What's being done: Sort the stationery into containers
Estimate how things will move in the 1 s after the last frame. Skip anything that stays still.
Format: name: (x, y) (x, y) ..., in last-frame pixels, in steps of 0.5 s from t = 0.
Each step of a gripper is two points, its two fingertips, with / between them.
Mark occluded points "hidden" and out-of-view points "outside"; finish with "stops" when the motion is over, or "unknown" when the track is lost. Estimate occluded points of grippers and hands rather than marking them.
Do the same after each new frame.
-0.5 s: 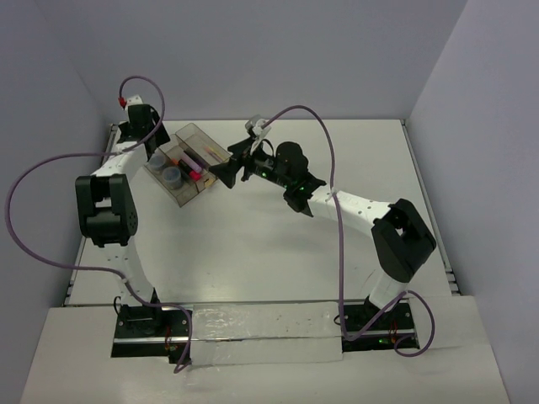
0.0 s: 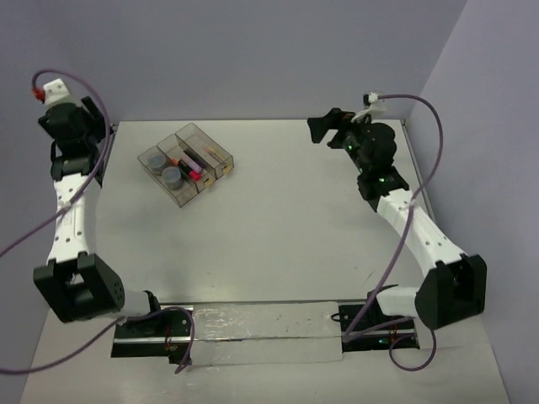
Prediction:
robot's left gripper: (76, 131)/(101, 120) (73, 183)/(99, 172) (79, 195)/(104, 184)
robot's right gripper: (308, 120)/(334, 121) (339, 162)/(366, 172) (350, 167)/(378, 179)

